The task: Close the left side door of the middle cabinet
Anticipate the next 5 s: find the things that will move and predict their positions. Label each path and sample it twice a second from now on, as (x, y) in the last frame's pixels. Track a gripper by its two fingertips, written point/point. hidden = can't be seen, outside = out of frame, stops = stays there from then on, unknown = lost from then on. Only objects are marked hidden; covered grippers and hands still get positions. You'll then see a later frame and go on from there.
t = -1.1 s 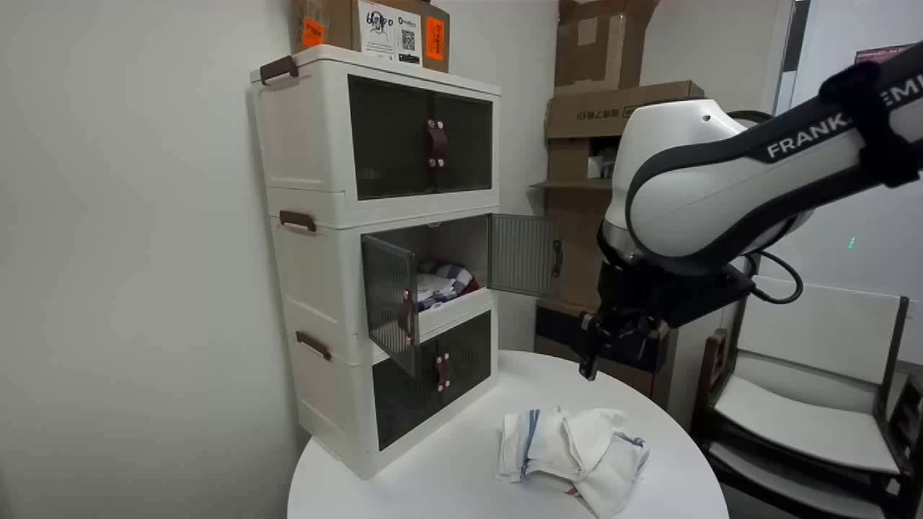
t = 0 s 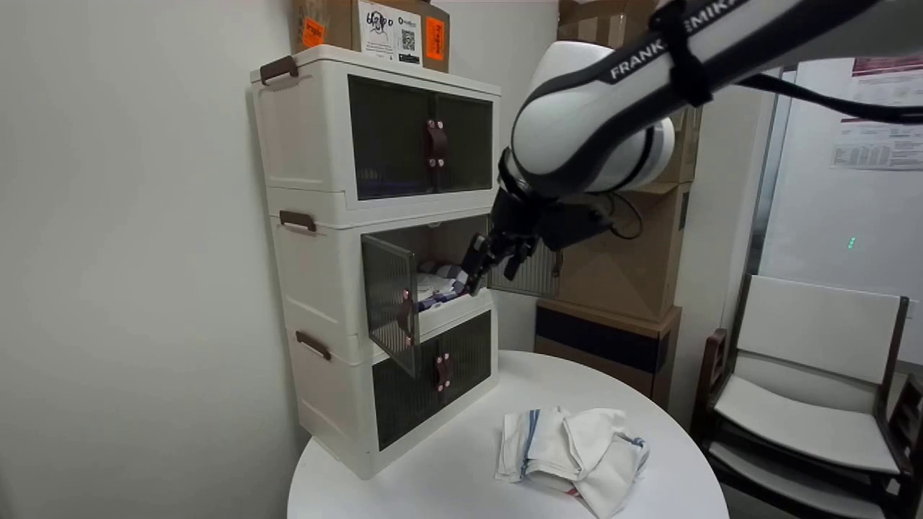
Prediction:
dark translucent cabinet door: (391, 304) (394, 303) (392, 304) (396, 299) (403, 291) (411, 282) (412, 279) (409, 279) stops
gripper: (506, 276)/(471, 291) (448, 250)/(410, 250) (436, 242)/(399, 247) (423, 260)/(387, 280) (435, 248)/(404, 275) (457, 208)/(431, 240) (470, 184)/(439, 215) (464, 242)/(427, 261) (471, 264)/(436, 276) (455, 256)/(420, 265) (435, 253)/(400, 260)

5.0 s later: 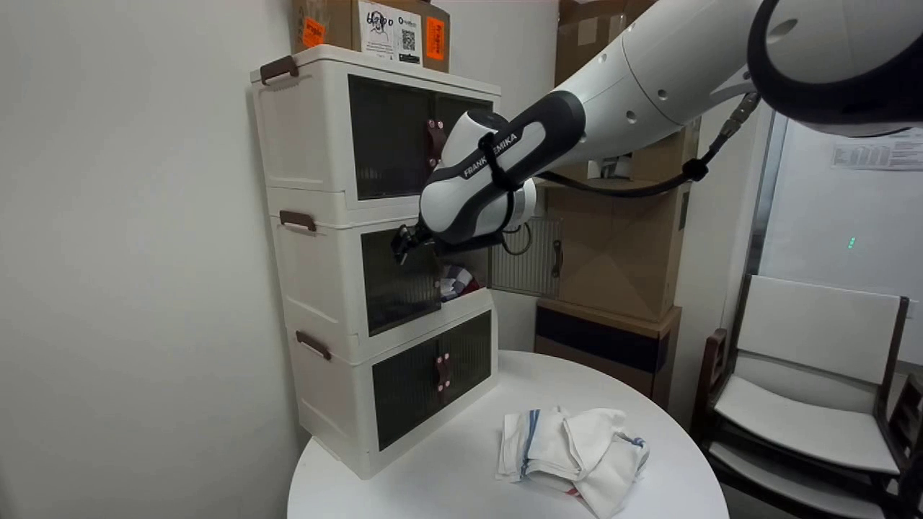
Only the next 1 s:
gripper: (435, 253)/(400, 260) (431, 254)/(397, 263) (468, 254)/(435, 265)

